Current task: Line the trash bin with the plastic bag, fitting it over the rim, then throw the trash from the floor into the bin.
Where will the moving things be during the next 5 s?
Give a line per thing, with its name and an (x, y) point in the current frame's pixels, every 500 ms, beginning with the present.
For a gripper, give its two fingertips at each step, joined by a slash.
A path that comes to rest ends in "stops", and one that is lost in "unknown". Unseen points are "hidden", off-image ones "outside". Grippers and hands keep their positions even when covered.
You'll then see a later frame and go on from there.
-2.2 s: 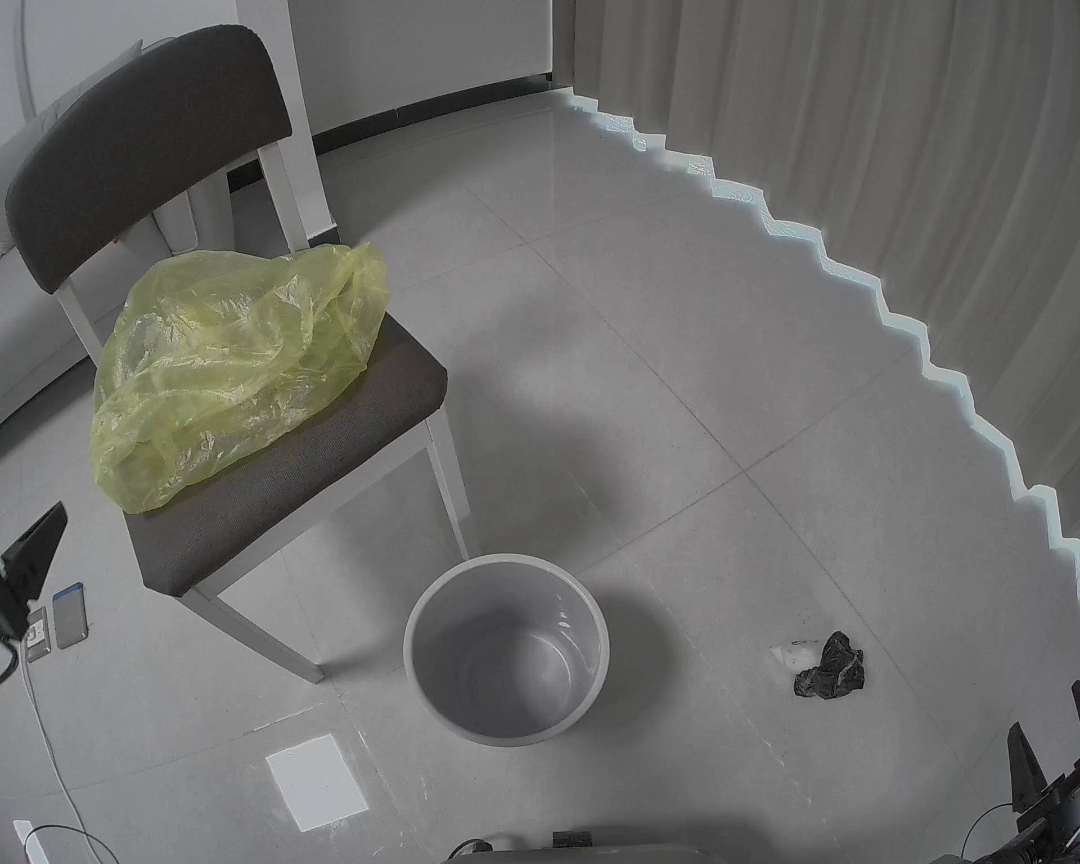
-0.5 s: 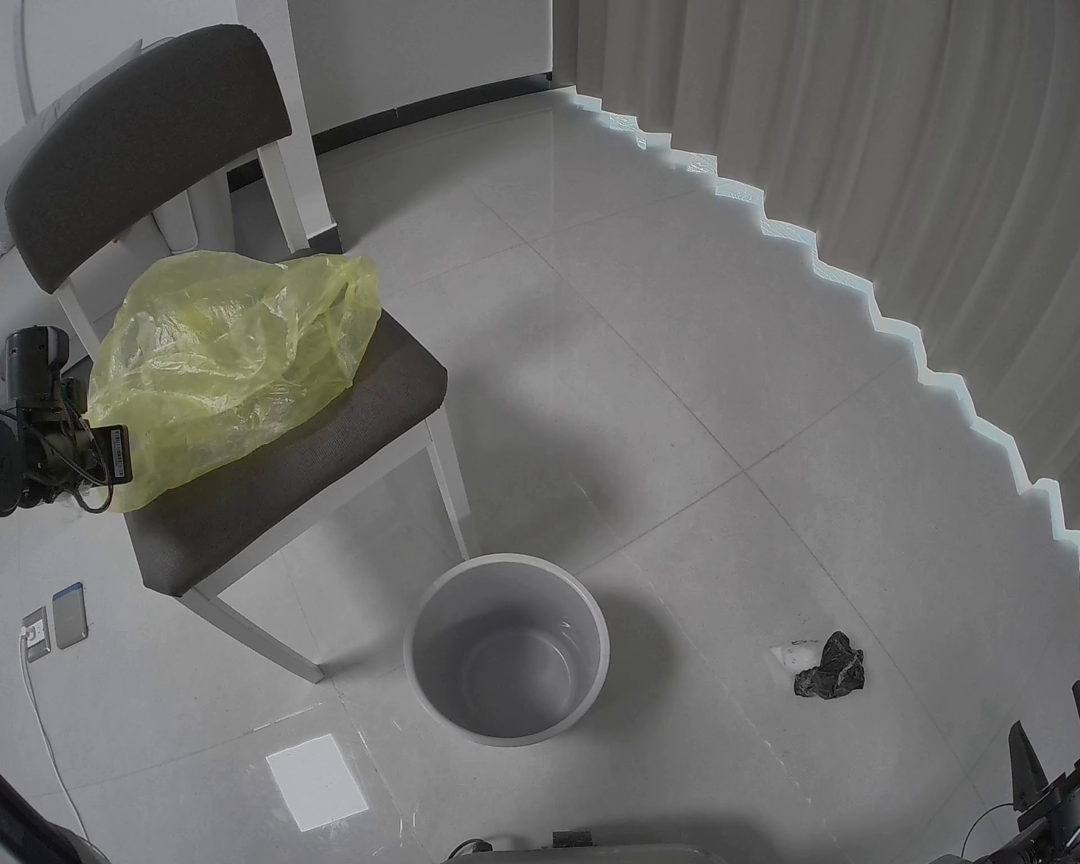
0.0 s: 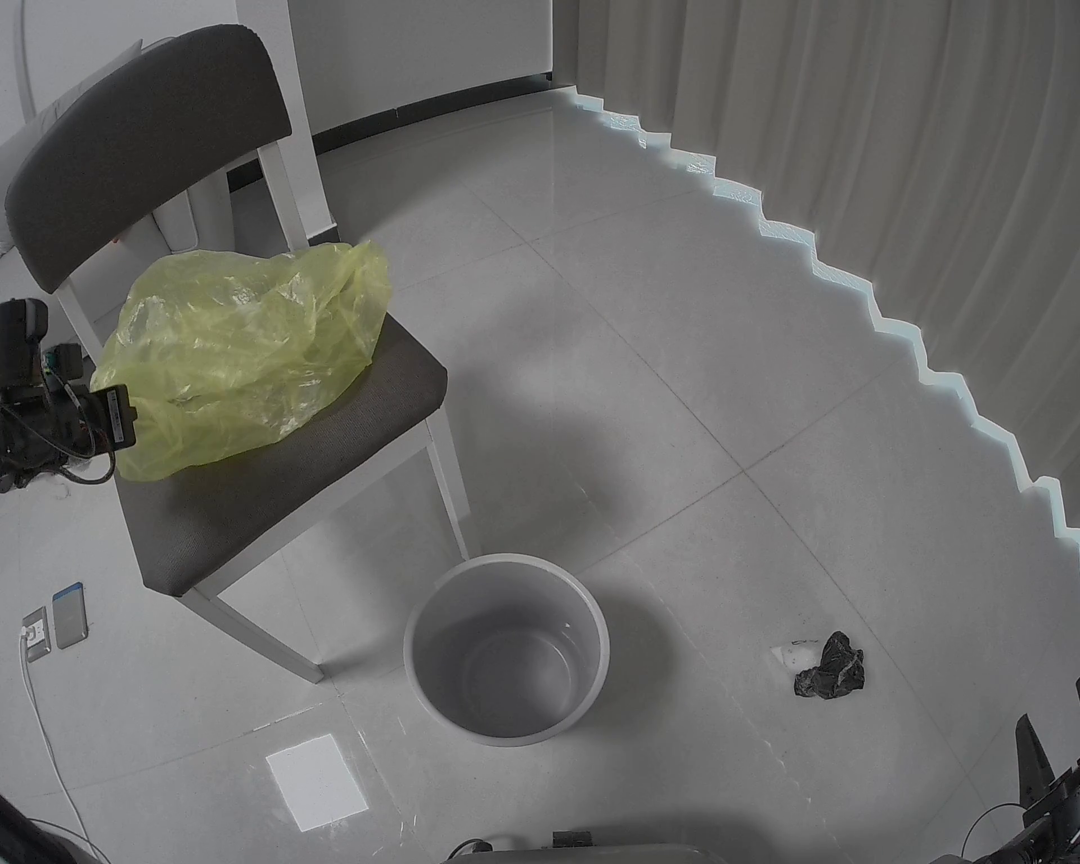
yellow plastic bag: (241, 351) (283, 265) (365, 364) (501, 341) (562, 318) (599, 304) (602, 358) (600, 426) (591, 508) (548, 641) (548, 625)
robot's left gripper: (134, 421)/(137, 420) (249, 242)/(253, 242) (175, 239)/(173, 247) (339, 93)/(341, 96) (436, 34)/(443, 36) (520, 22)/(529, 24) (550, 33)/(560, 36) (514, 144)/(523, 148) (446, 510)/(453, 513) (397, 702)/(402, 703) (407, 638)/(411, 638)
robot's right gripper: (1026, 715)/outside outside (1029, 300)/(1066, 320) (908, 352)/(956, 359) (880, 491)/(923, 466) (847, 481)/(895, 458) (859, 485)/(869, 479) (844, 491)/(847, 490) (793, 519)/(796, 518) (733, 570)/(737, 569) (687, 557)/(690, 556)

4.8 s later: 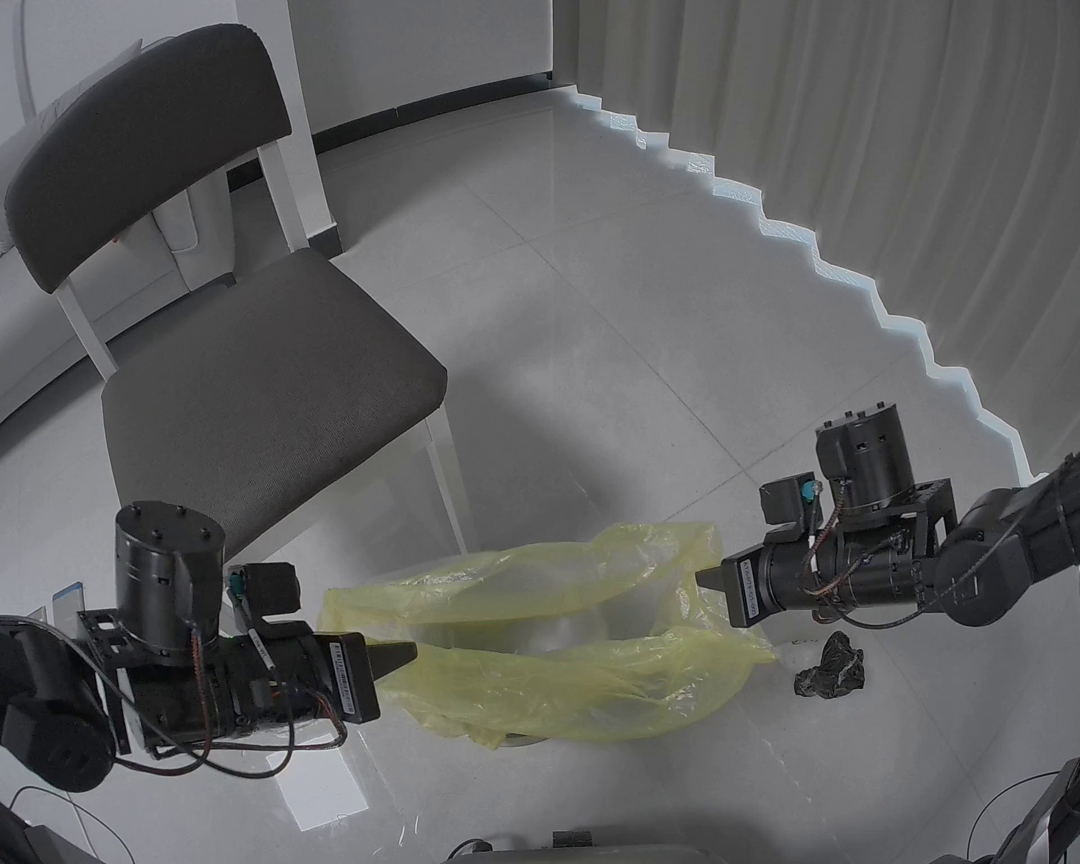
yellow plastic bag: (552, 638) (542, 606) (543, 641) (538, 666) (529, 666) (529, 675) (529, 691) (528, 675) (526, 665) stops
robot's left gripper: (411, 659)/(415, 659) (403, 628)/(407, 627) (418, 688)/(422, 688) (420, 701)/(423, 702) (392, 697)/(396, 697) (407, 733)/(411, 734) (395, 742)/(399, 743) (391, 692)/(395, 693) (394, 696)/(398, 697) (391, 695)/(400, 696) (343, 683)/(417, 694)
robot's right gripper: (700, 579)/(704, 577) (684, 548)/(687, 546) (671, 592)/(675, 591) (664, 628)/(667, 627) (646, 611)/(649, 610) (668, 628)/(671, 626) (694, 644)/(697, 643) (672, 593)/(675, 593) (685, 620)/(692, 618) (652, 590)/(717, 569) (605, 554)/(674, 526)

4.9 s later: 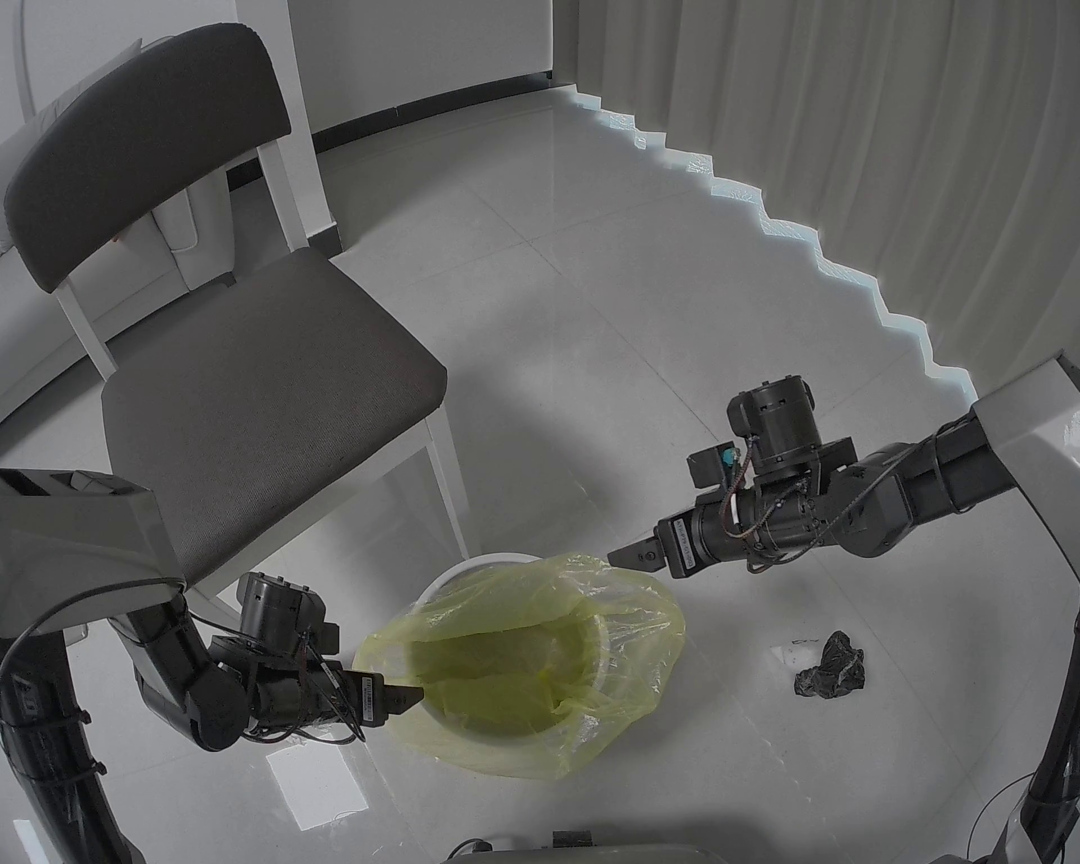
yellow plastic bag: (526, 665) (526, 665) (526, 665) (526, 665) (526, 665) (525, 655) (515, 641) (515, 631) (518, 646) (521, 658) (521, 658)
robot's left gripper: (348, 689)/(421, 700) (323, 644)/(398, 657) (381, 599)/(453, 638) (421, 602)/(486, 643) (450, 612)/(466, 621) (460, 576)/(464, 577) (442, 547)/(446, 548) (455, 535)/(458, 536) (464, 571)/(467, 572) (452, 562)/(478, 569) (413, 553)/(481, 568)
robot's right gripper: (614, 558)/(682, 531) (596, 567)/(663, 532) (667, 589)/(735, 551) (758, 584)/(824, 547) (771, 577)/(837, 538) (777, 577)/(842, 537) (778, 589)/(842, 548) (776, 594)/(841, 552) (771, 602)/(835, 560) (759, 604)/(823, 563) (706, 598)/(771, 564)

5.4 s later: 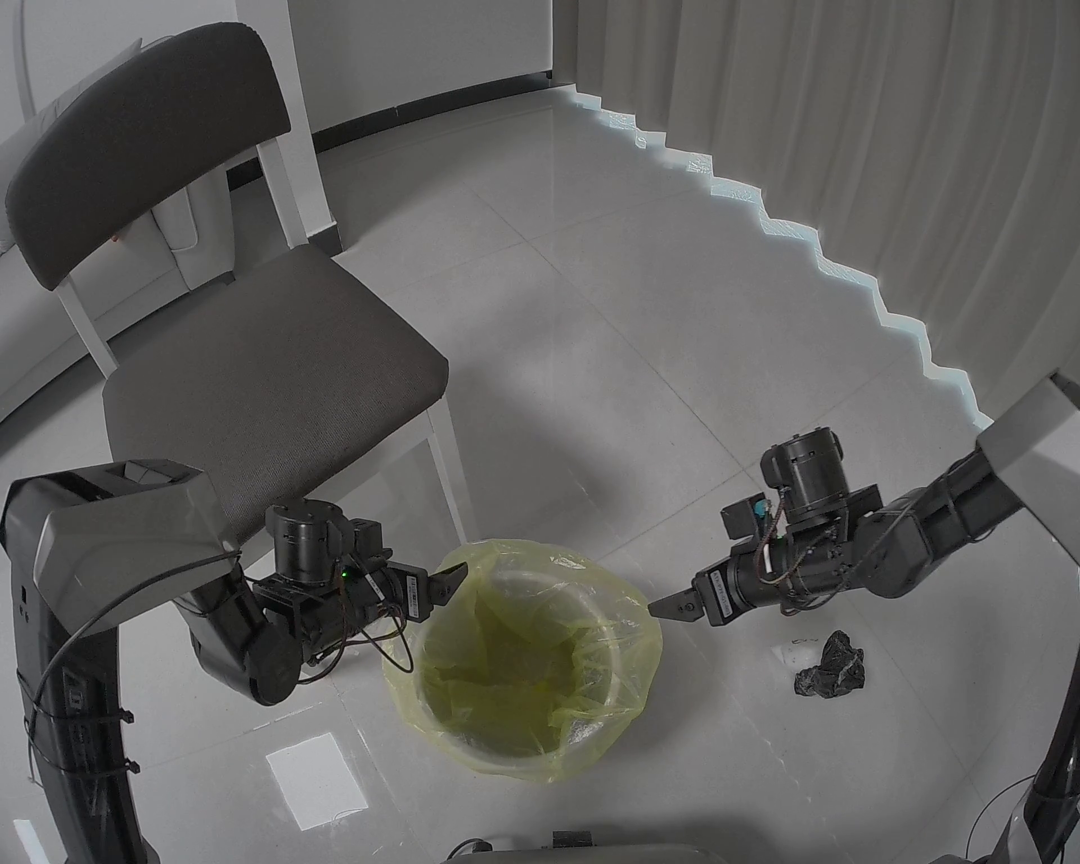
yellow plastic bag: (521, 658) (520, 662) (519, 667) (526, 667) (535, 667) (535, 667) (535, 663) (534, 651) (534, 638) (533, 628) (533, 628)
round gray trash bin: (518, 660) (517, 663) (517, 667) (522, 668) (528, 668) (528, 668) (530, 663) (529, 650) (529, 637) (528, 626) (528, 626)
crumpled black and white trash: (823, 665) (823, 665) (823, 665) (823, 665) (823, 665) (823, 665) (823, 661) (822, 651) (820, 641) stops
robot's left gripper: (394, 558)/(465, 575) (376, 575)/(450, 596) (352, 611)/(422, 628) (360, 621)/(427, 635) (349, 616)/(416, 629) (326, 605)/(394, 617) (333, 599)/(401, 616) (332, 579)/(400, 595) (333, 573)/(402, 590) (338, 574)/(409, 591) (343, 583)/(413, 600)
robot's right gripper: (654, 609)/(717, 577) (626, 621)/(684, 591) (624, 637)/(679, 609) (625, 639)/(680, 611) (690, 609)/(743, 582) (793, 589)/(843, 564) (824, 621)/(871, 593) (816, 623)/(862, 596) (810, 603)/(856, 577) (808, 586)/(854, 561) (806, 617)/(850, 591)

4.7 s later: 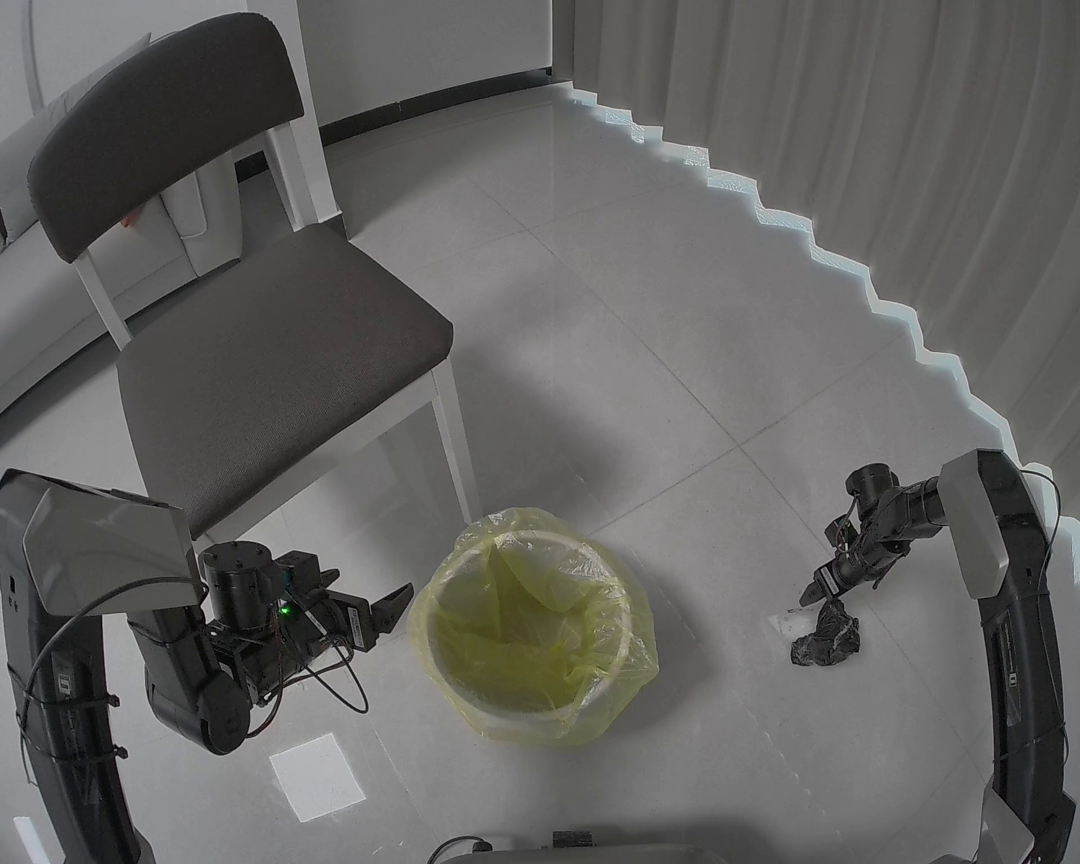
crumpled black and white trash: (818, 633) (818, 633) (815, 636) (819, 599) (767, 517) (641, 494) (541, 591) (523, 622) (537, 645) (551, 647) (549, 658)
robot's left gripper: (342, 578)/(412, 595) (343, 586)/(413, 603) (346, 587)/(416, 604) (340, 581)/(410, 596) (310, 576)/(380, 588) (284, 593)/(356, 603) (272, 608)/(345, 619) (268, 612)/(341, 623) stops
robot's right gripper: (806, 602)/(851, 577) (806, 636)/(850, 610) (816, 638)/(839, 625) (832, 610)/(834, 609) (811, 489)/(813, 487) (632, 471)/(636, 467) (523, 590)/(526, 586) (507, 616)/(509, 612) (532, 628)/(535, 625) (544, 636)/(546, 633) (519, 647)/(563, 597)

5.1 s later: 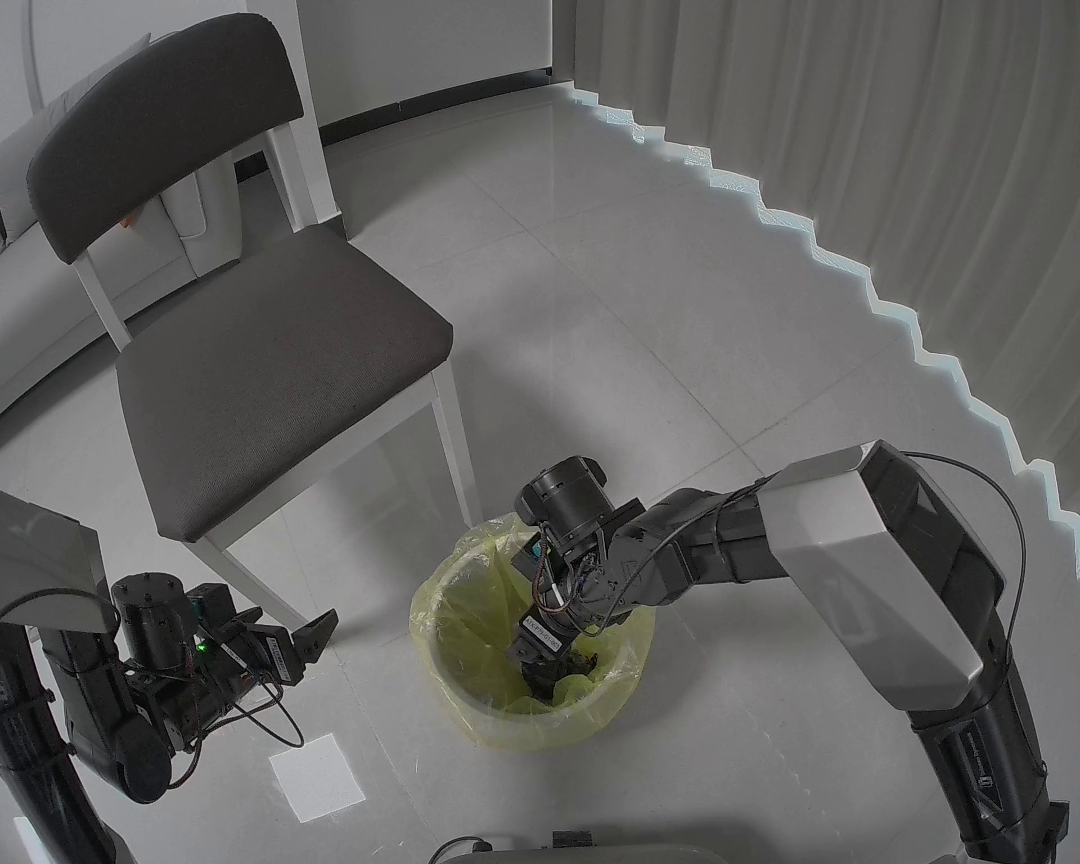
robot's left gripper: (264, 617)/(336, 623) (268, 617)/(339, 625) (264, 594)/(334, 609) (243, 583)/(313, 596) (230, 561)/(299, 578) (264, 575)/(337, 600) (327, 607)/(398, 628) (298, 592)/(370, 613) (258, 603)/(330, 623) stops
robot's right gripper: (512, 648)/(566, 589) (555, 600)/(620, 542) (715, 536)/(786, 489) (885, 516)/(950, 483) (959, 532)/(1019, 501) (927, 528)/(989, 493) (820, 533)/(889, 498) (688, 554)/(753, 536) (636, 594)/(698, 577) (628, 601)/(688, 584) (635, 617)/(692, 598)

